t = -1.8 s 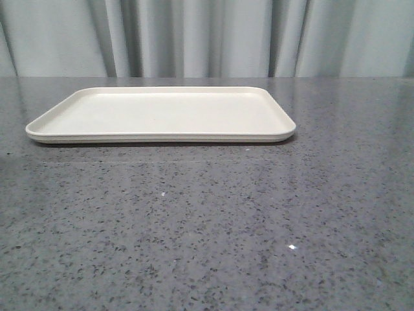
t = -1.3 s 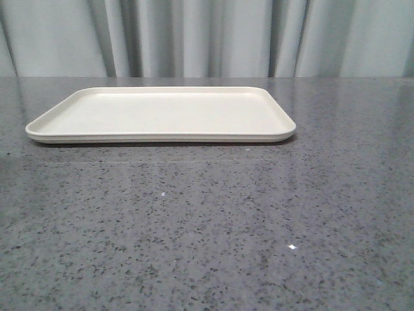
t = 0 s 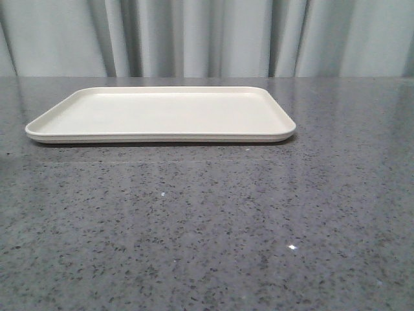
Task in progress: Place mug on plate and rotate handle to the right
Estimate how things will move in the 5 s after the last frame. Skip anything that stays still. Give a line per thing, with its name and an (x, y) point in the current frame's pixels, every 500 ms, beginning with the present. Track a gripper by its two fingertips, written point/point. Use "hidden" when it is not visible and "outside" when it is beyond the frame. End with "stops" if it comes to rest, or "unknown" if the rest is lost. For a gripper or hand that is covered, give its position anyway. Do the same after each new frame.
white smiley mug with black handle: hidden hidden hidden hidden hidden hidden hidden hidden (65, 54) (134, 54) (150, 84)
left gripper: outside outside outside outside outside outside outside outside outside (95, 39)/(103, 37) (115, 70)/(124, 68)

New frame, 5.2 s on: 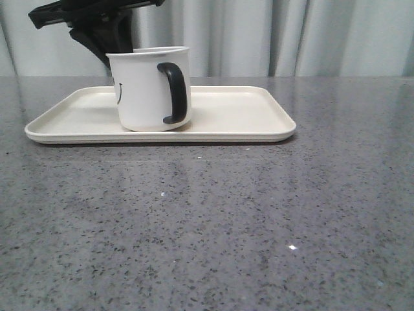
left gripper: (117, 75)/(126, 73) (118, 75)/(127, 73) (113, 75)/(149, 72) outside outside outside outside outside outside outside outside
right gripper: outside outside outside outside outside outside outside outside (172, 22)/(215, 24) (157, 65)/(201, 68) (168, 78)/(197, 80)

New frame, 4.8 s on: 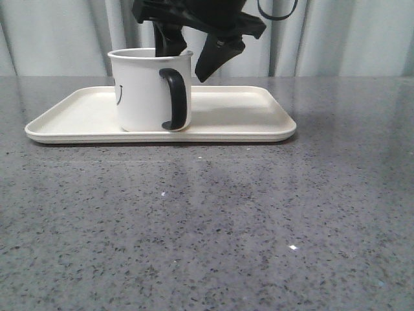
white smiley mug with black handle: (152, 90) (157, 87) (169, 49) (168, 50) (165, 66) (166, 75) (167, 84) (166, 86) (162, 89) stops
right gripper: (160, 79)/(202, 82) (180, 76)/(189, 76) (170, 32)/(177, 32) (158, 35)/(165, 33) (153, 54)/(160, 51) (155, 64)/(161, 61) (156, 74)/(162, 71) (156, 76)/(162, 74) (152, 76)/(167, 71) (161, 33)/(178, 25) outside

